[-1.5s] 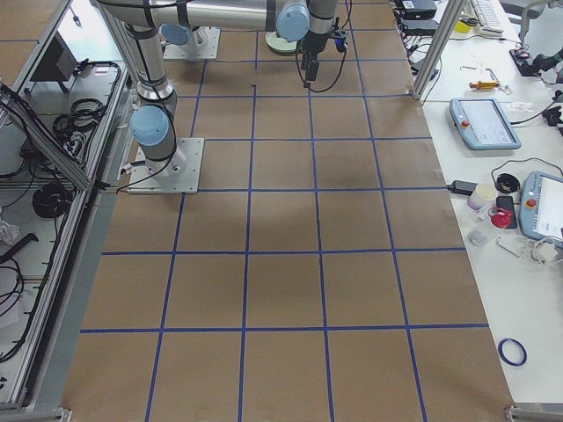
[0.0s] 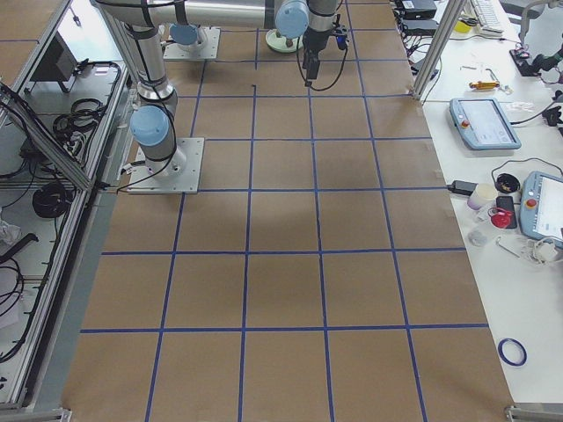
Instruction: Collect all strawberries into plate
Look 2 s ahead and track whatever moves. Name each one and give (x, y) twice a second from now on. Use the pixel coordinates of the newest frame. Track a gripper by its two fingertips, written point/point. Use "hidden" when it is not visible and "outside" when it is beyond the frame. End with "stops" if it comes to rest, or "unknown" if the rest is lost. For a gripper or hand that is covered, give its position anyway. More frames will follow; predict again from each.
robot's left gripper: (297, 23)/(297, 34) (305, 11)/(308, 22) outside/(298, 11) outside/(287, 2) outside/(286, 2)
robot's right gripper: (305, 69)/(307, 86) (304, 66)/(305, 83) (303, 64)/(303, 80) (303, 62)/(303, 79) (304, 58)/(304, 74)

